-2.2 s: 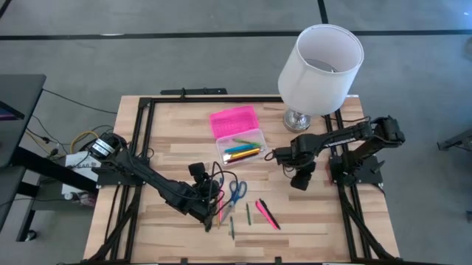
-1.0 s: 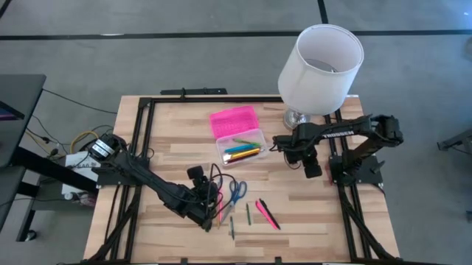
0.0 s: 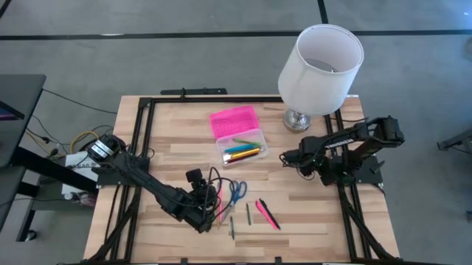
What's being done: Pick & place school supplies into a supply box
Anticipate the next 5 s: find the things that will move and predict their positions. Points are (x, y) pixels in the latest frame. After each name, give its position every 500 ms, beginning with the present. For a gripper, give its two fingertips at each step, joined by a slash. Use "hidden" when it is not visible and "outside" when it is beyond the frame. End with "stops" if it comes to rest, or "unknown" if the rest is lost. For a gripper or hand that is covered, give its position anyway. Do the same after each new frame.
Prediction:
robot's right gripper: (326, 171)/(325, 168) (326, 171)/(325, 168) (326, 170)/(325, 167) (324, 169)/(323, 166) (323, 169)/(321, 167) (325, 167)/(324, 165) (327, 166)/(326, 165) (317, 164)/(317, 164) (316, 167)/(316, 167) (317, 171)/(316, 169) (316, 172)/(312, 165)

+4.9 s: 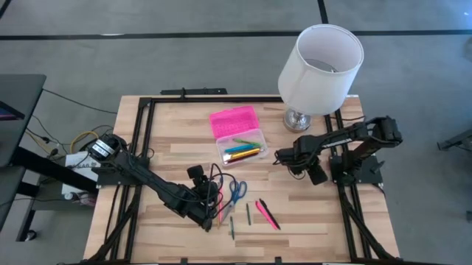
robot's right gripper: (314, 171)/(311, 165) (319, 171)/(316, 166) (320, 168)/(320, 166) (320, 168)/(320, 168) (319, 172)/(319, 172) (311, 177)/(311, 176) (290, 171)/(290, 171) (262, 155)/(262, 155) (253, 147)/(253, 147) (248, 147)/(247, 143) (254, 154)/(253, 147)

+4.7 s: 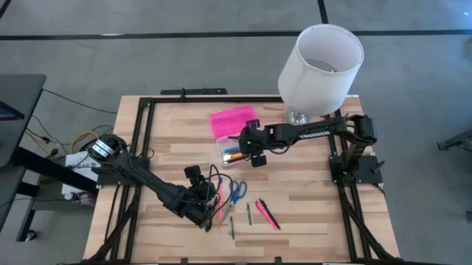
robot's left gripper: (210, 179)/(213, 186) (209, 185)/(210, 192) (206, 196)/(207, 204) (212, 213)/(210, 221) (206, 206)/(210, 213) (204, 210)/(209, 215) (202, 213)/(207, 219) (195, 217)/(199, 222) (195, 218)/(195, 219) (194, 206)/(195, 207) (193, 200)/(193, 201)
robot's right gripper: (247, 148)/(246, 141) (264, 164)/(263, 158) (272, 185)/(273, 180) stops

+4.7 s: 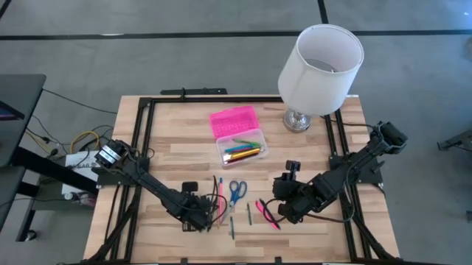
bright pink pen: (266, 215) (266, 215) (266, 215) (266, 215) (266, 215) (266, 215) (266, 215) (265, 215) (248, 232) (231, 249) (221, 259)
robot's left gripper: (193, 203)/(193, 205) (194, 194)/(194, 195) (208, 169)/(208, 170) (235, 146)/(235, 147) (238, 140)/(238, 143) (232, 145)/(232, 150) (211, 160)/(212, 165) (200, 184)/(202, 188) (198, 191)/(200, 196) stops
robot's right gripper: (274, 185)/(275, 179) (274, 185)/(275, 179) (274, 185)/(275, 180) (275, 187)/(276, 182) (276, 192)/(277, 186) (272, 200)/(273, 195) (269, 207)/(271, 202) (268, 212)/(270, 207) (270, 215)/(272, 210) (270, 214)/(272, 209) (271, 211)/(271, 207)

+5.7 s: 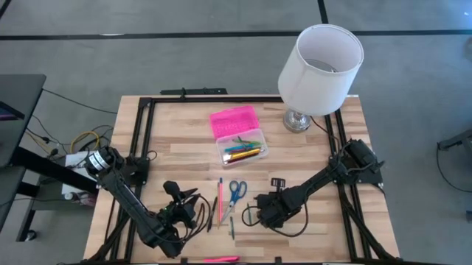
robot's left gripper: (197, 189)/(199, 193) (196, 187)/(198, 192) (195, 188)/(197, 192) (193, 190)/(196, 195) (197, 204)/(198, 209) (199, 245)/(197, 251) (203, 264)/outside outside stops
robot's right gripper: (270, 197)/(270, 197) (262, 175)/(262, 174) (245, 145)/(245, 144) (244, 147)/(245, 143) (248, 157)/(249, 152) (259, 186)/(258, 181) (262, 190)/(261, 184) stops

